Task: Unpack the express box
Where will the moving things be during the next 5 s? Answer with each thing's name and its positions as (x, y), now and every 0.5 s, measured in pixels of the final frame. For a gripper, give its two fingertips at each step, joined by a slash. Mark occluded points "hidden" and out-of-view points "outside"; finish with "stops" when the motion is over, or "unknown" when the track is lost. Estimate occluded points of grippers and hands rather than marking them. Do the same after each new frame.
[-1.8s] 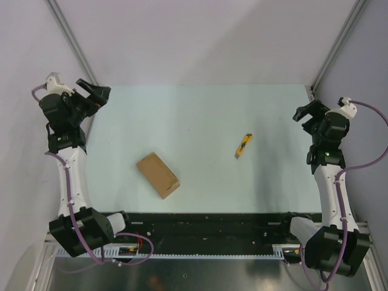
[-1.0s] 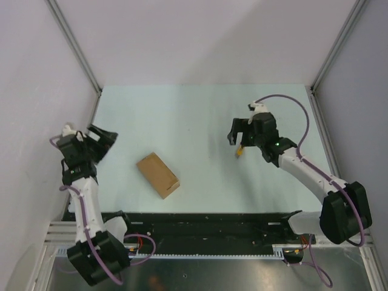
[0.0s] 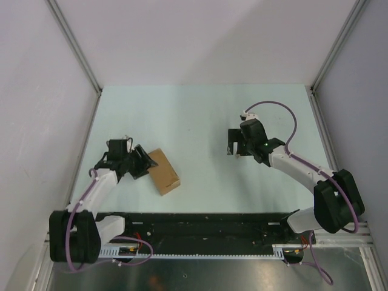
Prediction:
brown cardboard box: (161, 172) (167, 167) (172, 163) stops
yellow utility knife: (244, 146) (244, 146) (244, 146) (244, 146) (244, 146) (244, 146) (243, 143) (237, 133) (234, 134) (233, 132) (228, 124)
robot's left gripper: (148, 172)/(157, 165) (161, 155)/(168, 151) (145, 141)/(160, 134) (86, 117)/(102, 102) (109, 126)/(123, 114) (131, 131)/(145, 122) (166, 136)/(181, 133) (206, 134)/(221, 135) (220, 132)/(232, 134) (228, 139)/(233, 140) (229, 139)/(229, 139)
robot's right gripper: (229, 149)/(248, 148) (244, 146)/(263, 150) (246, 147)/(262, 152) (244, 141)/(259, 146) (241, 138)/(252, 142) (245, 142)/(250, 144) (243, 140)/(246, 142) (236, 127)/(240, 129) (233, 129)/(237, 131) (234, 127)/(237, 129) (231, 117)/(247, 128)

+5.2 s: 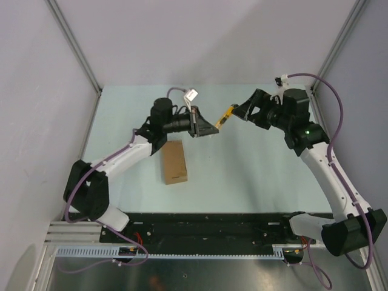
brown cardboard box: (174, 162) (174, 162) (174, 162) (174, 162) (174, 162) (174, 162) (174, 162) (174, 162) (175, 161) (183, 157) (184, 155)
yellow utility knife: (224, 119) (225, 119) (224, 123) (222, 126) (221, 126) (221, 126) (222, 131) (217, 147) (216, 147) stops
robot's left gripper: (219, 131)/(219, 131) (218, 129)/(218, 129) (217, 132)/(217, 132) (216, 134)/(216, 134) (215, 132)/(215, 132) (216, 130)/(214, 132) (170, 123)/(182, 118) (154, 158)/(170, 151) (166, 168)/(178, 160) (168, 164)/(181, 156) (170, 147)/(180, 142)
robot's right gripper: (233, 111)/(247, 117) (224, 117)/(229, 113) (222, 119)/(224, 115) (218, 124)/(219, 122) (216, 124)/(218, 123) (218, 124)/(218, 124) (219, 130)/(220, 129) (213, 149)/(215, 149) (212, 148)/(214, 148) (211, 149)/(213, 149) (209, 149)/(210, 149)

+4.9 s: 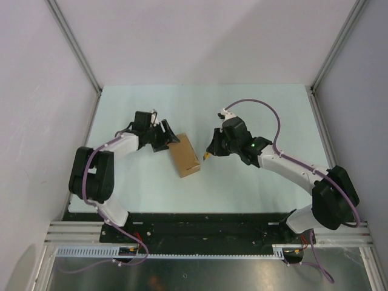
yellow utility knife: (213, 149) (214, 141) (212, 130) (207, 128) (203, 127) (203, 127) (202, 127) stops
robot's left gripper: (169, 147)/(179, 141) (174, 149)/(183, 144) (168, 138)/(181, 131) (171, 147)/(185, 140) (174, 143)/(188, 137) (174, 145)/(187, 139) stops
robot's right gripper: (209, 150)/(210, 149) (210, 143)/(212, 143) (208, 131)/(210, 131) (203, 128)/(204, 128) (199, 128)/(200, 128) stops

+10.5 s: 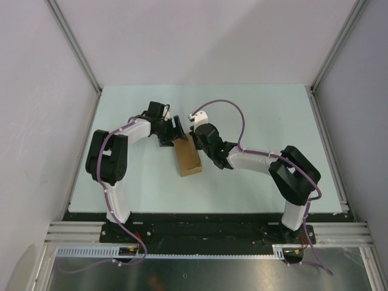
yellow utility knife: hidden hidden hidden hidden hidden hidden hidden (213, 131) (198, 124) (191, 120) (195, 124)
robot's left gripper: (174, 145)/(187, 140) (175, 146)/(187, 140) (176, 148)/(186, 141) (176, 148)/(185, 141) (176, 148)/(185, 141) (176, 148)/(185, 141) (176, 149)/(186, 142) (163, 150)/(179, 142) (182, 174)/(190, 175) (185, 180)/(192, 181) (173, 176)/(179, 174)
robot's right gripper: (195, 136)/(197, 136) (196, 138)/(198, 138) (198, 142)/(200, 141) (200, 152)/(202, 151) (202, 160)/(204, 160) (202, 163)/(204, 163) (205, 166)/(206, 166) (212, 142)/(214, 141) (196, 123)/(197, 123) (188, 121)/(189, 120) (193, 128)/(194, 128)

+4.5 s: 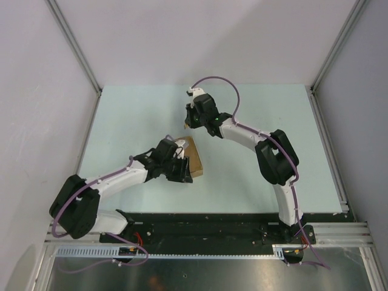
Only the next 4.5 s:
robot's left gripper: (185, 180)/(192, 181) (172, 175)/(179, 173) (168, 173)/(175, 169) (164, 157)/(171, 153) (173, 141)/(181, 137) (163, 136)/(175, 129) (172, 152)/(181, 147) (172, 154)/(180, 151) stops
robot's right gripper: (188, 121)/(189, 121) (193, 128)/(194, 128) (206, 133)/(207, 132) (210, 162)/(212, 161) (197, 169)/(199, 169) (188, 160)/(189, 159) (181, 151)/(182, 150) stops

